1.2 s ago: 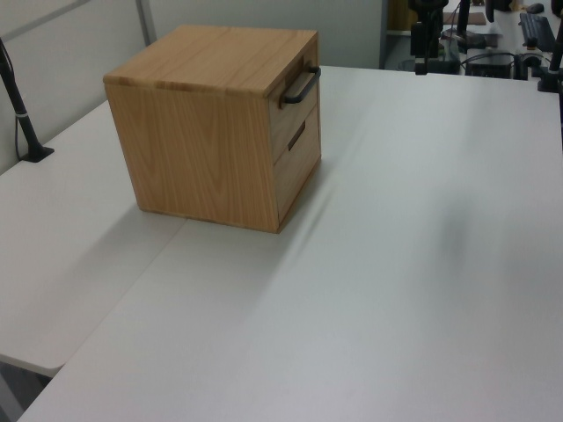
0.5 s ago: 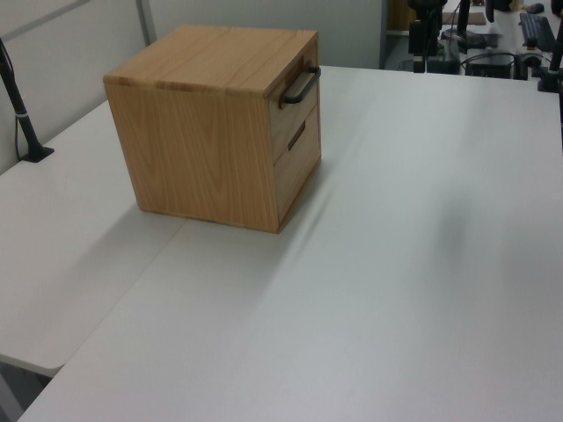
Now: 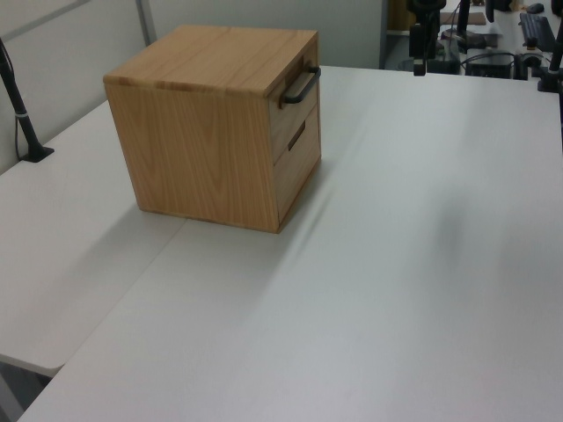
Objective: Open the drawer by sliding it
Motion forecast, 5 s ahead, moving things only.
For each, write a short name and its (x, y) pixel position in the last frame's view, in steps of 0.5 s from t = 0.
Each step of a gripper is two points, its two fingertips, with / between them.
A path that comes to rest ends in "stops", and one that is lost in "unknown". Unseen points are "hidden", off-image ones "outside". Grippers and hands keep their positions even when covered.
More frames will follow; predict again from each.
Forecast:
wooden drawer with black handle: (239, 100) (239, 100) (239, 100) (239, 100) (239, 100) (239, 100) (241, 101) (258, 102) (295, 105) (333, 108) (348, 109)
gripper: (430, 59)/(420, 75) (422, 60)/(398, 73) (389, 58)/(350, 50) (359, 68)/(323, 49) (320, 91)/(296, 75) (313, 90)/(300, 81) (313, 98)/(302, 91) (329, 94)/(323, 90) (370, 98)/(364, 94) (414, 100)/(407, 97) (438, 98)/(418, 90)

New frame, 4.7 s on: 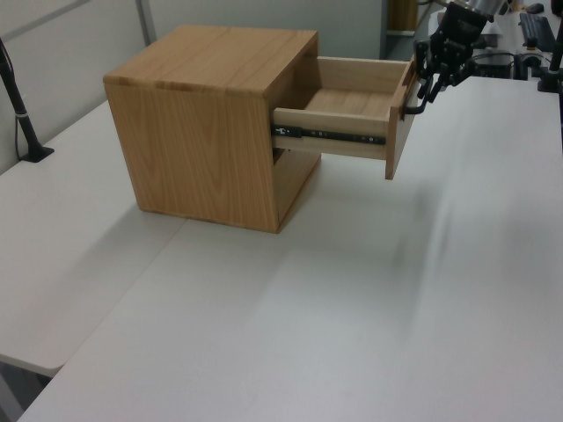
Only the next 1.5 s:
gripper: (427, 101)/(418, 98) (452, 101)/(421, 93) (469, 64)/(451, 70) (452, 48)/(442, 62)

